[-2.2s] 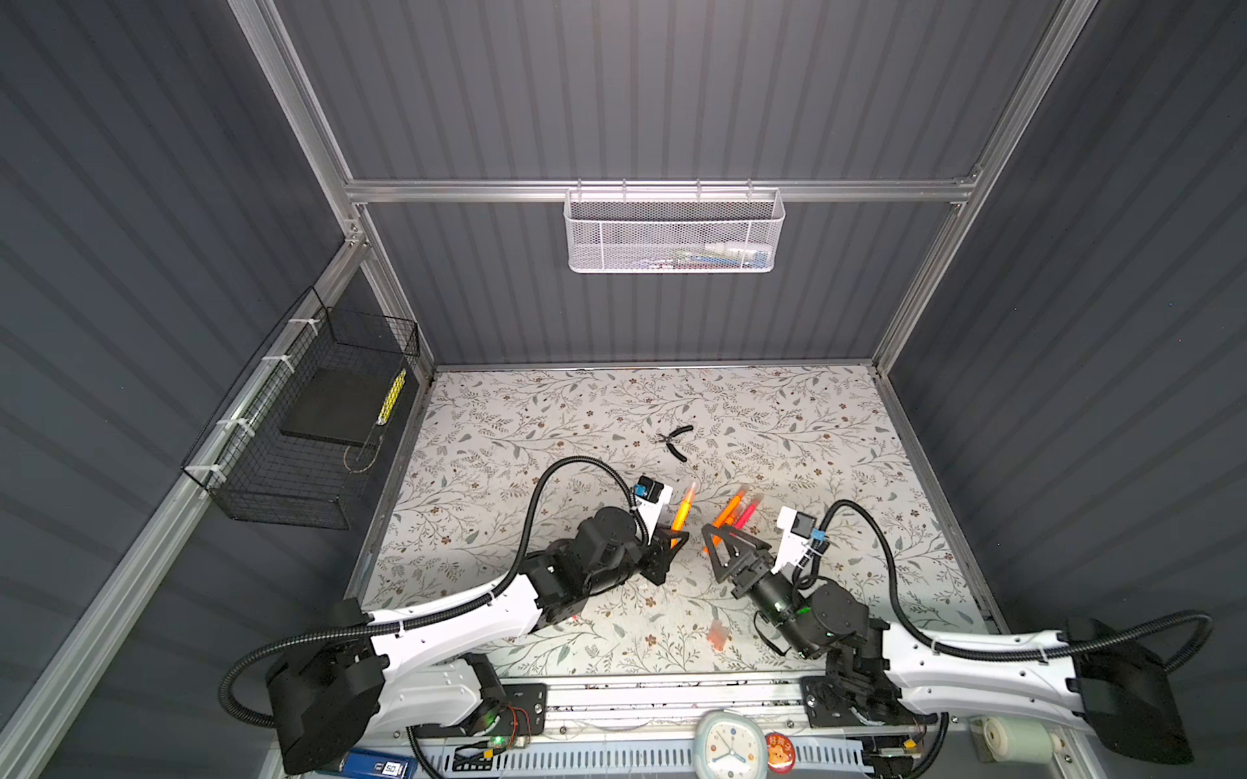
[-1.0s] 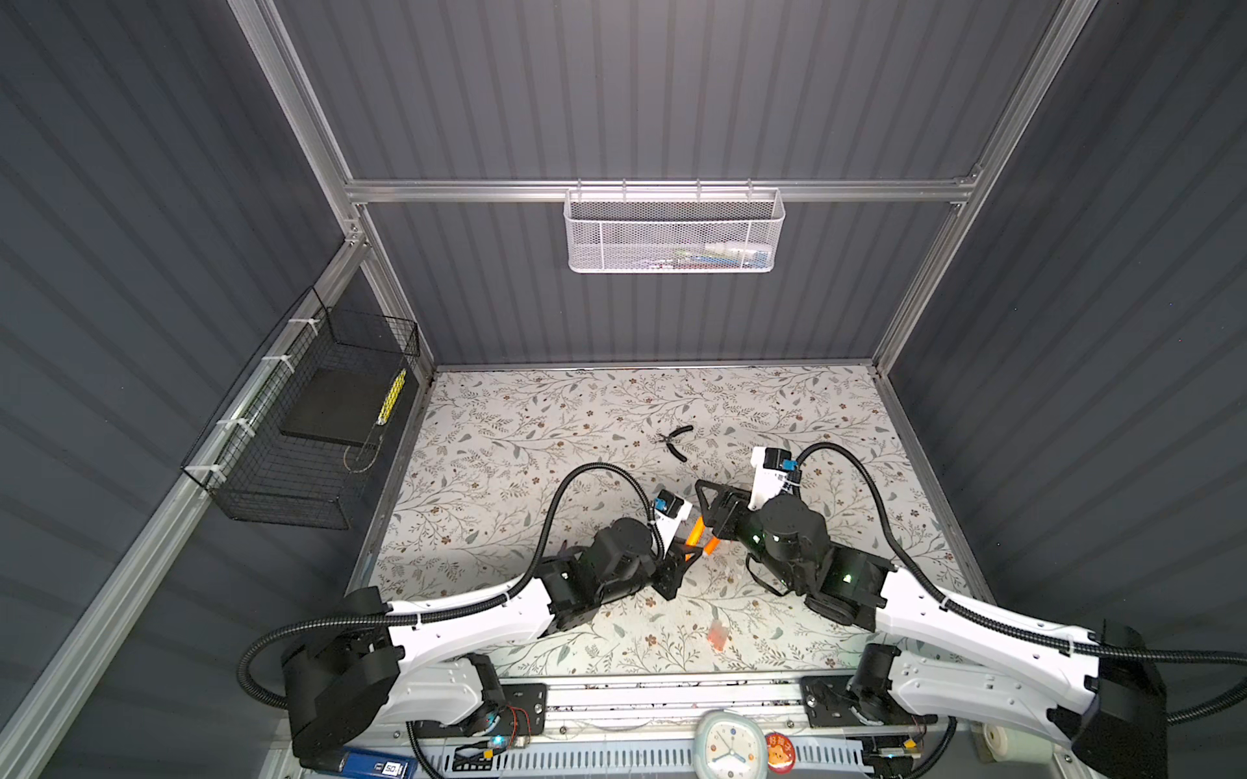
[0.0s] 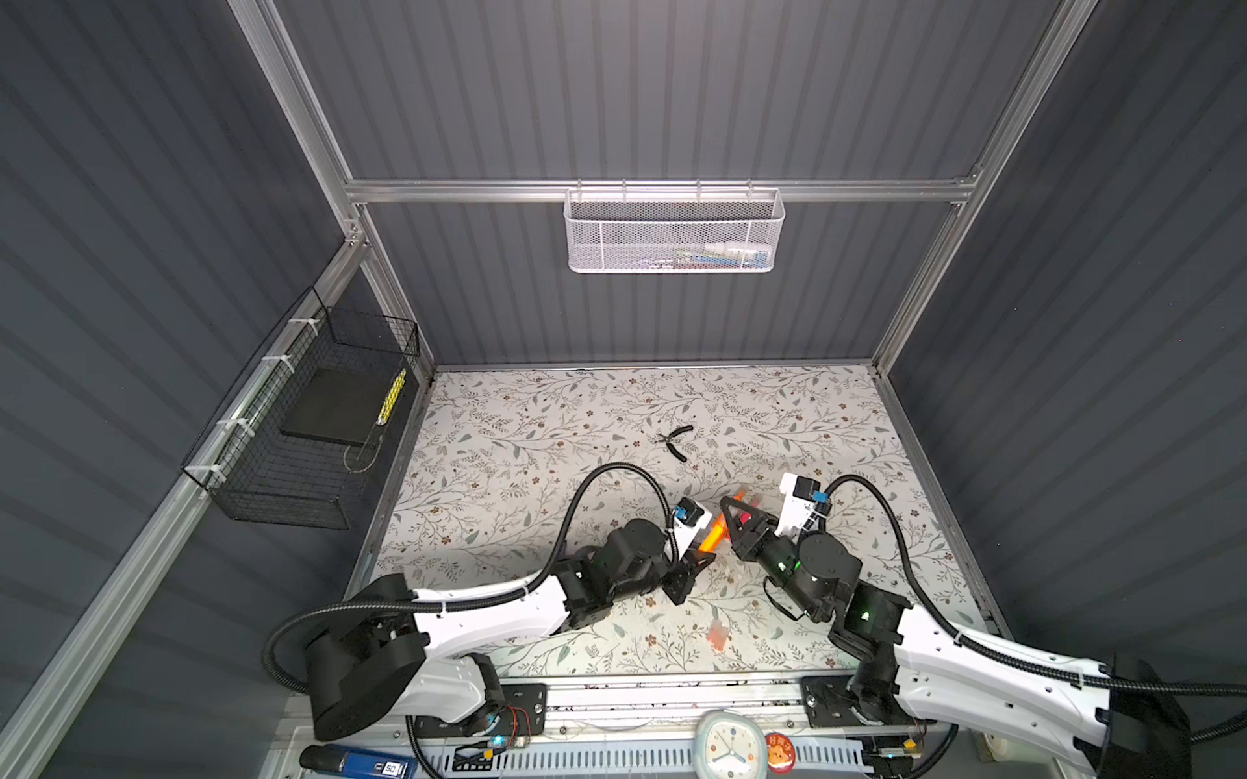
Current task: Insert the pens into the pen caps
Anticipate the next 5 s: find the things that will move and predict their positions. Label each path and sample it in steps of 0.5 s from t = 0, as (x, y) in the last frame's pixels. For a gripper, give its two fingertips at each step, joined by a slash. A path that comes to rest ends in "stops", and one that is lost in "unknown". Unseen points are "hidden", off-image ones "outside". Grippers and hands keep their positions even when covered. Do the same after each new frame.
robot's left gripper: (706, 546)/(712, 552) (701, 536)/(707, 542) (694, 543)/(699, 549) (640, 497)/(680, 519) (560, 532)/(610, 530) (547, 560)/(594, 558) (548, 563)/(595, 561) (551, 572)/(595, 572) (553, 583)/(595, 583) (562, 592)/(595, 592) (571, 592)/(592, 592)
robot's right gripper: (720, 502)/(724, 503) (721, 505)/(726, 508) (712, 506)/(716, 507) (725, 527)/(729, 529) (731, 517)/(736, 520) (704, 496)/(709, 499) (704, 487)/(710, 490) (708, 491)/(717, 496) (717, 482)/(731, 490) (724, 484)/(742, 493) (732, 492)/(751, 502)

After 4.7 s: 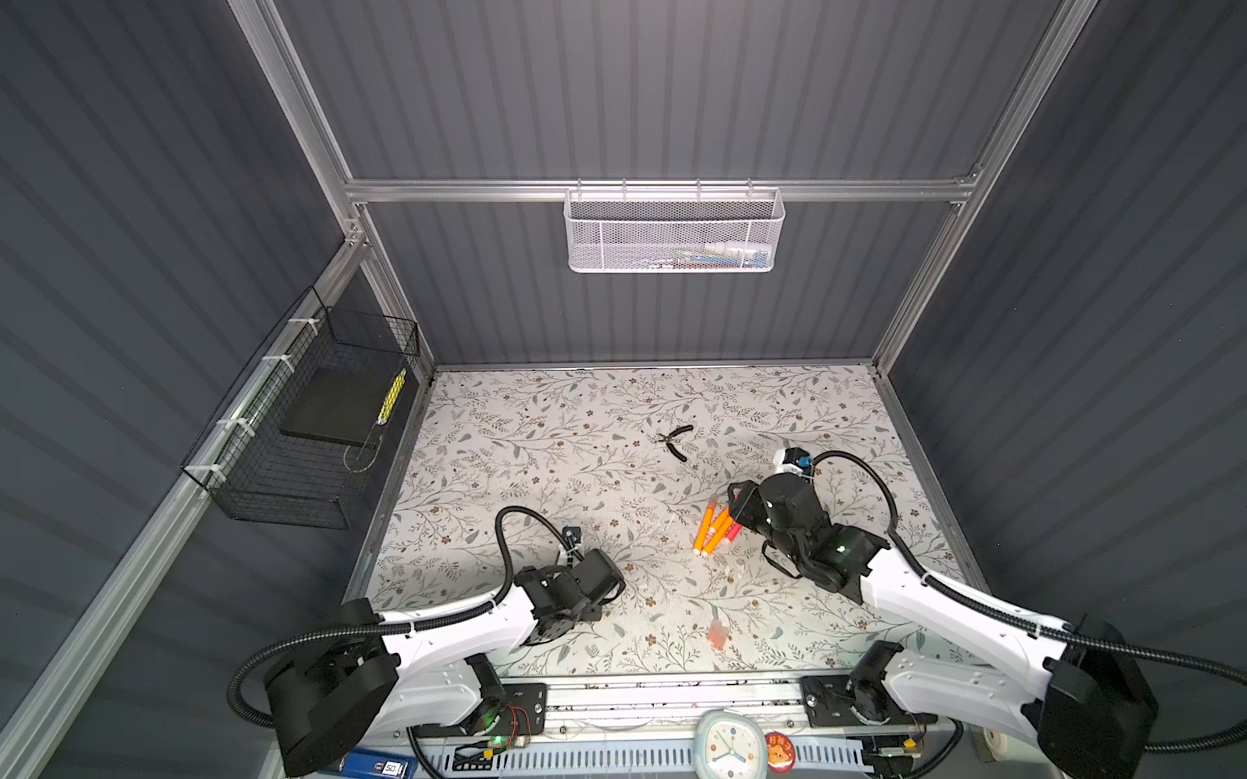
pink highlighter pen: hidden hidden hidden hidden (656, 536) (668, 542) (680, 547) (676, 545) (672, 545) (652, 530) (638, 517)
robot's left gripper: (565, 593)/(594, 593) (572, 594)/(595, 594) (584, 600)/(596, 600) (593, 594)/(601, 594) (654, 556)/(661, 558) (676, 557)/(682, 560) (673, 563)/(680, 566) (671, 561)/(679, 565) (669, 559)/(682, 566) (665, 559)/(671, 562) (635, 531)/(642, 532)
robot's right gripper: (729, 486)/(748, 496) (730, 494)/(749, 503) (724, 494)/(743, 504) (717, 503)/(737, 512) (696, 519)/(713, 526) (669, 526)/(685, 533) (671, 527)/(678, 530) (668, 526)/(673, 528) (660, 526)/(665, 528) (656, 527)/(665, 530) (687, 546)/(702, 550)

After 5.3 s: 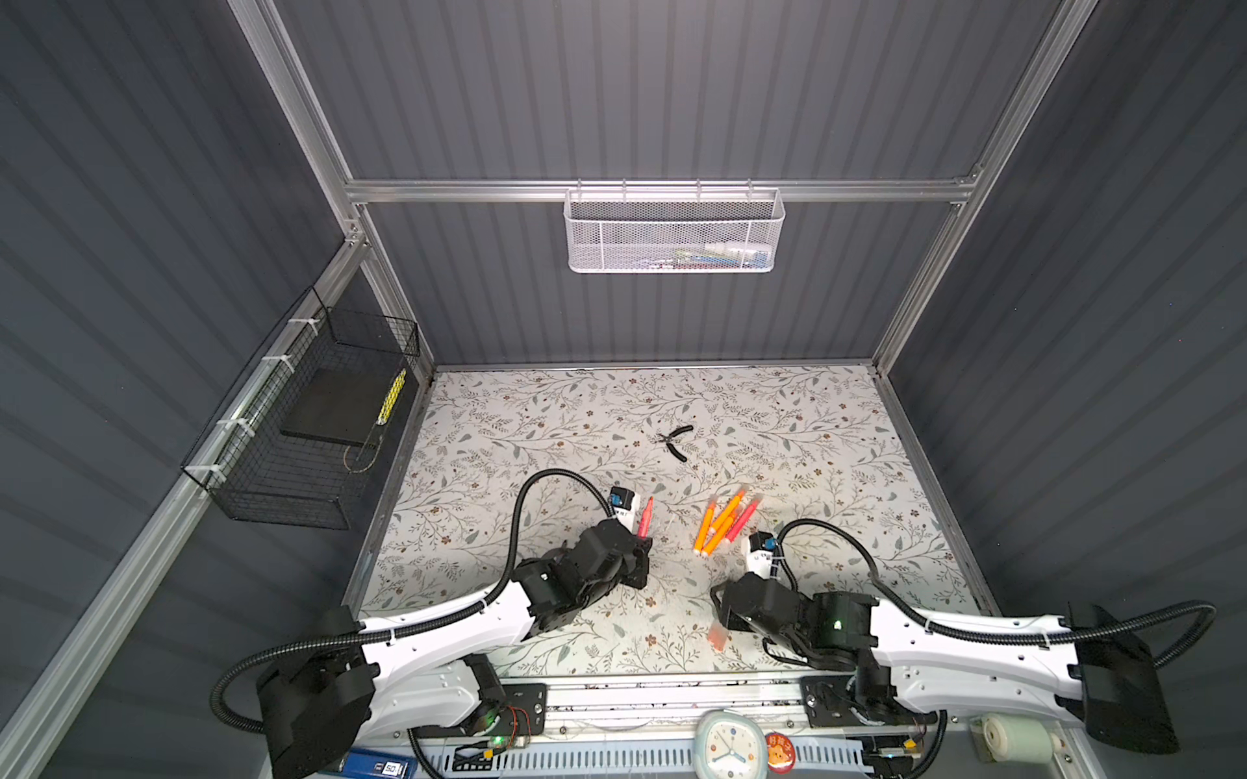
pink highlighter pen: (645, 522) (651, 526) (648, 524) (644, 525) (643, 526) (643, 526) (642, 528) (649, 534) (678, 563) (694, 564) (710, 566)
translucent pink pen cap: (719, 637) (719, 637) hidden hidden hidden hidden hidden hidden (762, 530) (748, 525) (735, 520)
robot's left gripper: (644, 541)/(651, 543) (649, 545)/(655, 547) (647, 543)/(654, 545) (643, 544)/(650, 546) (643, 544)/(649, 546) (643, 544)/(649, 546) (642, 546)/(648, 548) (645, 551)/(652, 554) (680, 584)/(686, 588) (717, 598)/(723, 603) (715, 587)/(720, 592)
robot's right gripper: (711, 590)/(729, 593) (732, 614)/(751, 616) (727, 626)/(747, 627) (715, 630)/(733, 631) (720, 634)/(734, 635) (717, 634)/(734, 634) (717, 630)/(730, 630) (733, 612)/(741, 613) (764, 526)/(769, 529) (745, 506)/(749, 508) (733, 511)/(736, 513)

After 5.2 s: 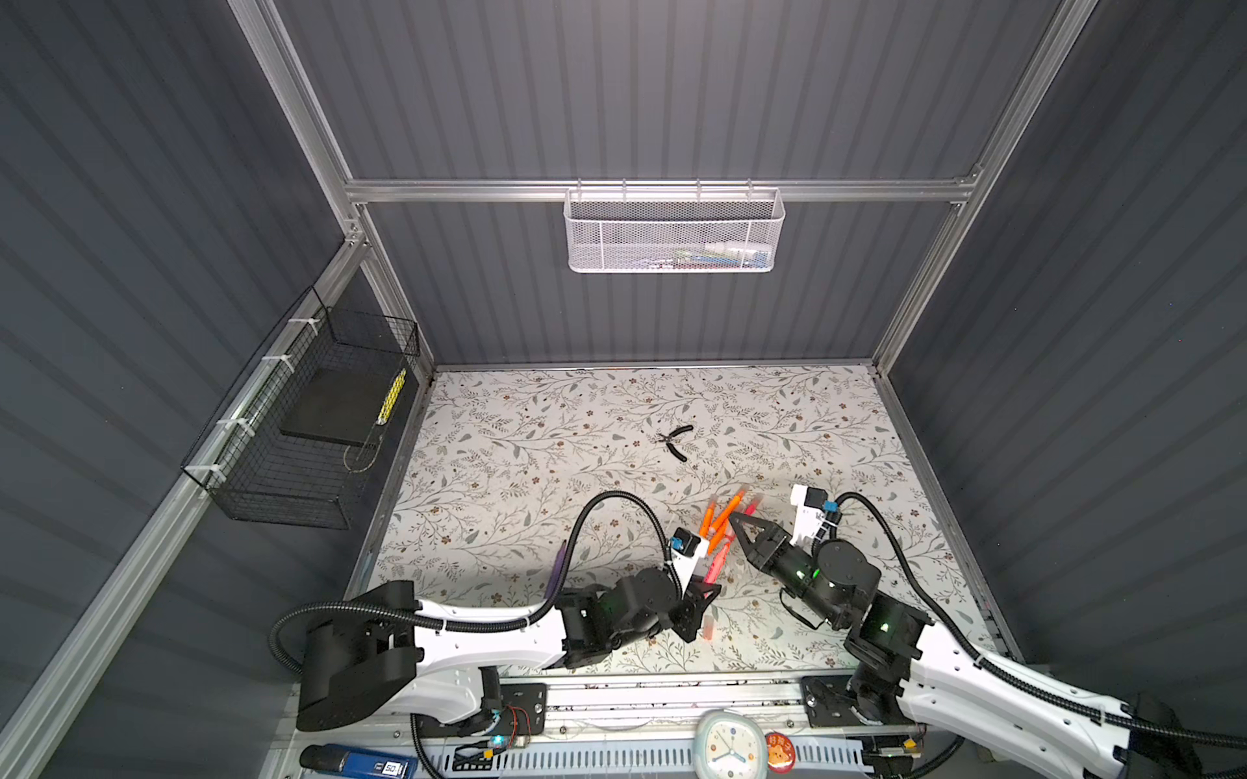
translucent pink pen cap: (731, 518) (728, 521) (722, 526) (715, 530) (712, 530) (723, 531) (729, 533) (722, 529) (716, 531) stops
robot's left gripper: (714, 585)/(719, 589) (711, 582)/(717, 586) (707, 578)/(713, 582) (698, 567)/(705, 571) (692, 559)/(699, 564) (702, 560)/(708, 564) (720, 577)/(726, 582) (717, 581)/(723, 586) (711, 576)/(717, 582) (696, 553)/(702, 558) (694, 560)/(698, 565)
robot's right gripper: (731, 515)/(734, 516) (730, 515)/(733, 517) (720, 524)/(723, 525) (712, 525)/(717, 527) (703, 528)/(713, 531) (726, 532)/(744, 537) (723, 527)/(736, 531) (715, 525)/(727, 528) (714, 525)/(718, 526) (706, 512)/(711, 514) (701, 517)/(705, 517)

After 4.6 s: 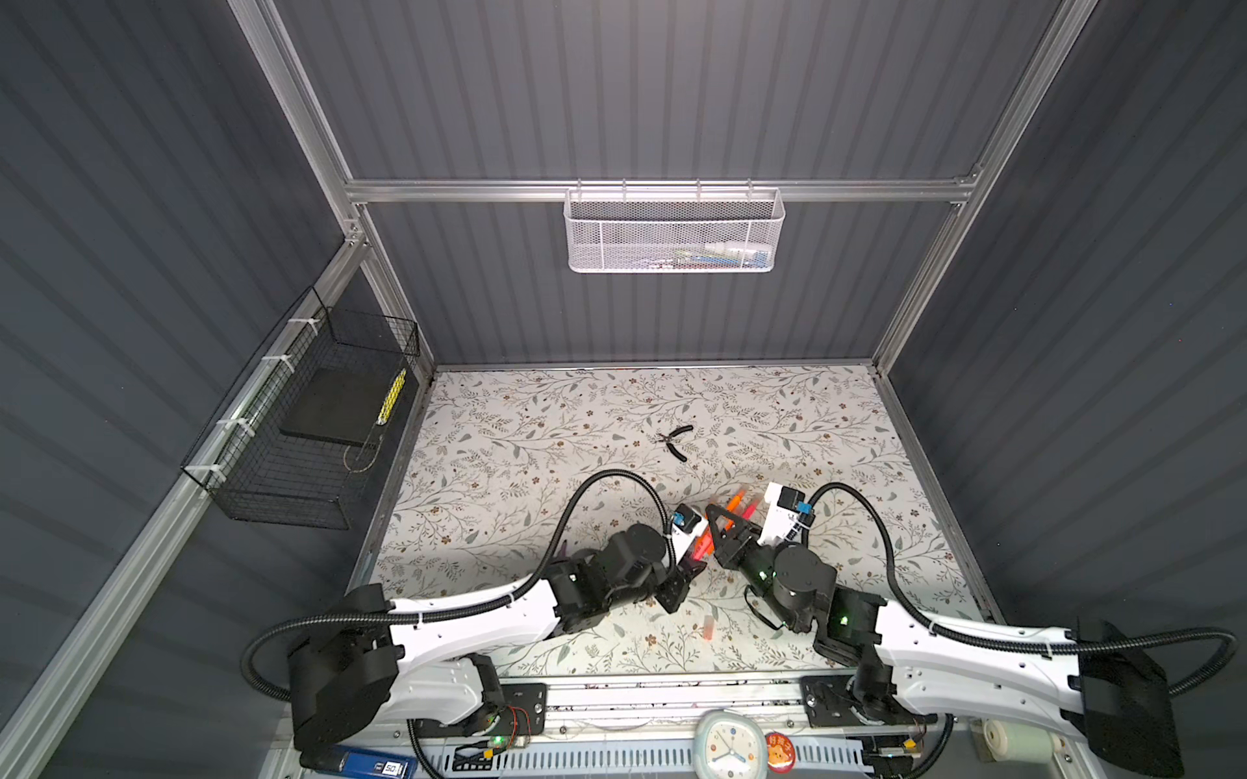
pink highlighter pen: (699, 549) (694, 554) (692, 554) (679, 533) (671, 521) (687, 525) stops
translucent pink pen cap: (713, 526) (708, 534) (704, 537) (688, 515) (679, 501) (695, 506) stops
robot's left gripper: (696, 554)/(702, 559) (690, 561)/(695, 567) (686, 562)/(691, 568) (665, 519)/(671, 522) (658, 528)/(665, 530) (669, 534)/(676, 535) (680, 532)/(692, 536) (667, 517)/(690, 524) (553, 533)/(592, 531) (536, 558)/(574, 552) (539, 562)/(574, 554)
robot's right gripper: (706, 511)/(710, 512) (700, 519)/(704, 520) (699, 524)/(704, 526) (724, 548)/(746, 555) (791, 524)/(831, 545) (809, 508)/(856, 533) (822, 489)/(870, 516) stops

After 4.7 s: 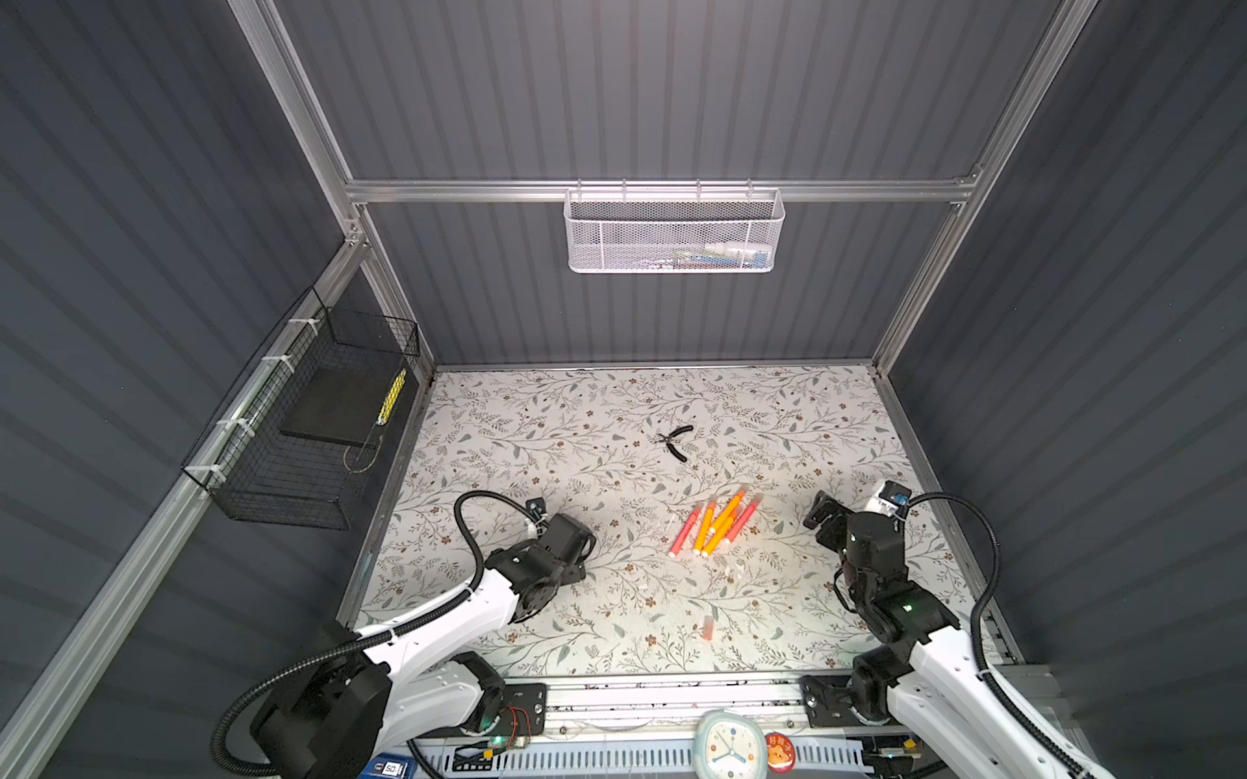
robot's left gripper: (536, 562)/(572, 554) (542, 572)/(573, 565) (549, 579)/(570, 575) (557, 580)/(569, 577) (570, 575)/(577, 574) (618, 560)/(625, 560) (678, 565)/(684, 568) (694, 564)/(701, 568) stops
robot's right gripper: (820, 493)/(867, 518) (820, 494)/(866, 518) (819, 494)/(865, 519) (818, 495)/(865, 519) (818, 495)/(865, 520) (792, 499)/(830, 518) (706, 536)/(727, 540) (694, 538)/(708, 543) (696, 540)/(701, 541) stops

